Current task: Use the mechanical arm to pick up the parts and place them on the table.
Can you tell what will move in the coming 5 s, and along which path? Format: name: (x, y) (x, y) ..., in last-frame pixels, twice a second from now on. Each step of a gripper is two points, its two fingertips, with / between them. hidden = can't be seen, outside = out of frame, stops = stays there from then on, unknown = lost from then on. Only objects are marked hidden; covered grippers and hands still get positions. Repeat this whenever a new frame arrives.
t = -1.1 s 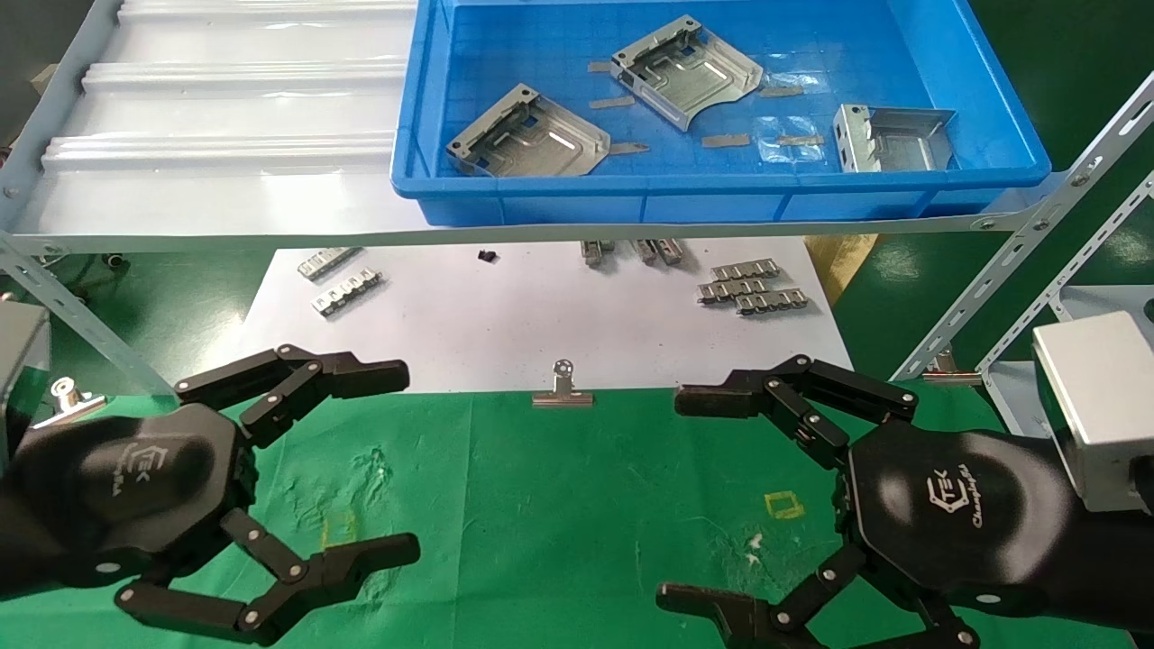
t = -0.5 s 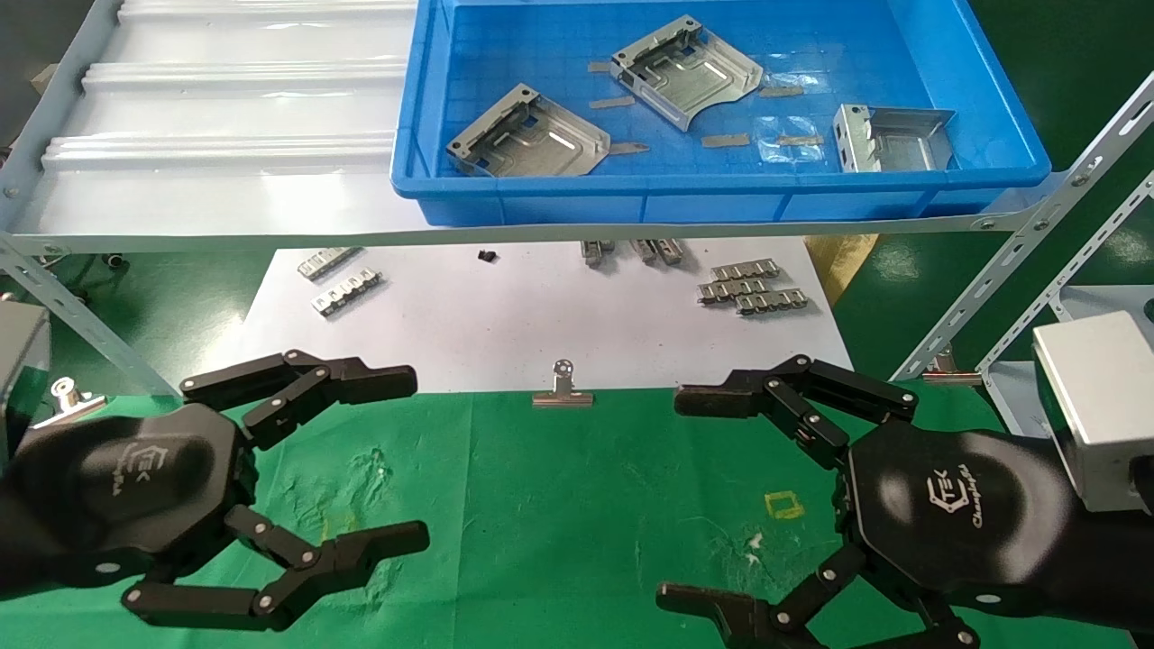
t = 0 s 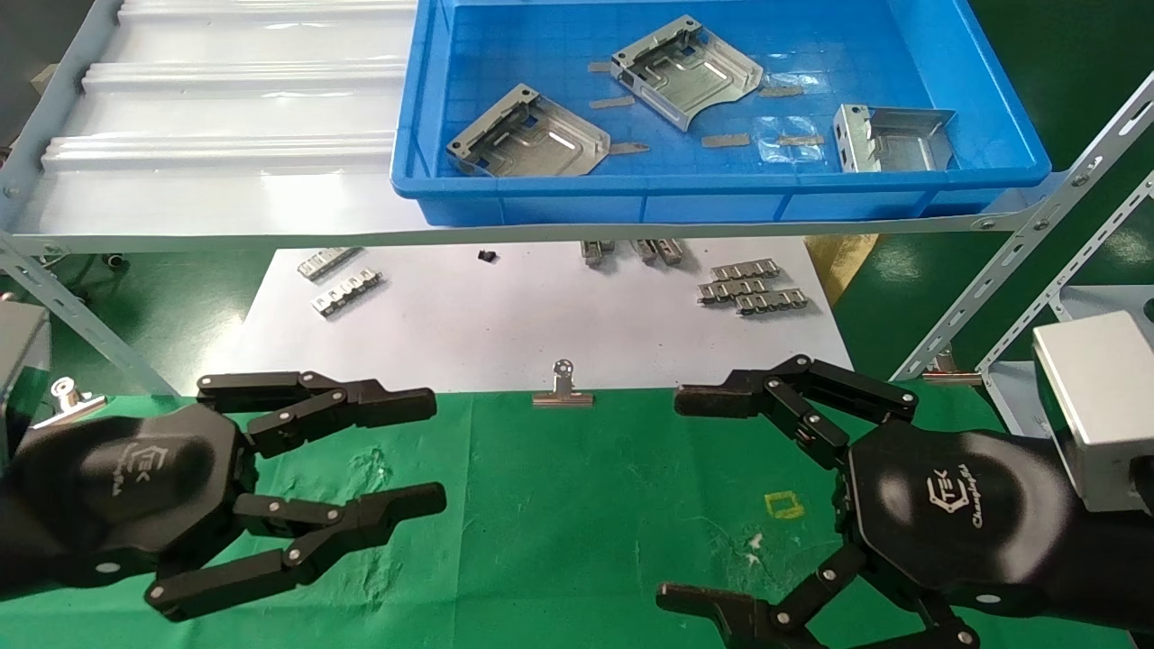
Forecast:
flat silver metal bracket: (687, 72) (686, 72) (685, 72) (685, 72) (685, 72) (696, 62) (707, 52) (718, 41) (692, 9) (744, 143) (796, 278)
blue plastic bin: (709, 94) (708, 94) (707, 94) (707, 94) (707, 94) (723, 87) (739, 79) stops
flat silver metal bracket: (528, 139) (528, 139) (528, 139) (528, 139) (528, 139) (544, 131) (559, 123) stops
boxy silver metal bracket: (894, 144) (892, 144) (891, 144) (891, 144) (891, 144) (906, 142) (921, 141) stops
robot's left gripper: (394, 417)/(383, 342) (399, 389)/(395, 364) (398, 379)/(398, 373) (399, 385)/(396, 367) (396, 409)/(387, 348) (384, 437)/(370, 330) (377, 447)/(363, 325) stops
robot's right gripper: (681, 617)/(683, 453) (681, 617)/(684, 453) (651, 335)/(683, 236) (623, 108)/(678, 61) (614, 123)/(667, 82) (621, 127)/(660, 99) (651, 115)/(667, 104) (655, 87)/(659, 84) (642, 69)/(644, 66) (690, 171)/(691, 166) (780, 323)/(780, 317)

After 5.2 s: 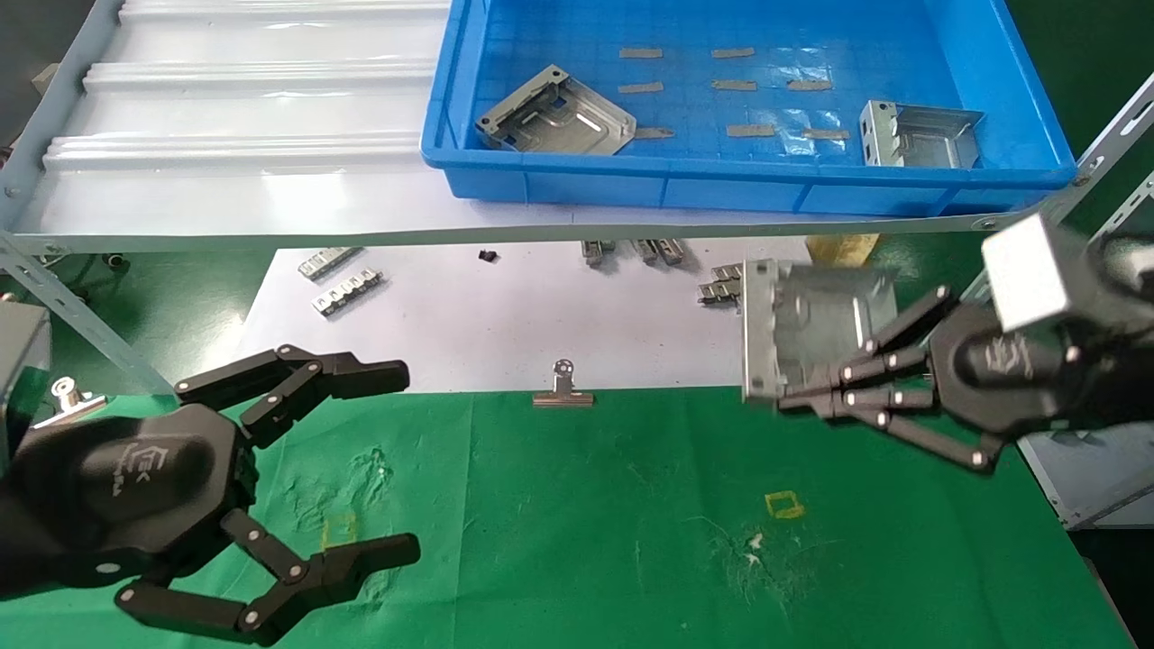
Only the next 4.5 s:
flat silver metal bracket: (817, 332) (809, 416) (802, 480) (788, 482) (784, 483) hidden hidden hidden hidden (784, 483)
robot's right gripper: (793, 432)/(792, 427) (798, 578)/(797, 573) (799, 562)/(797, 558) (794, 550)/(792, 544) (776, 557)/(767, 530) (767, 573)/(748, 509) (701, 589)/(688, 498) (654, 581)/(653, 476) (649, 574)/(655, 452) (675, 611)/(679, 453)

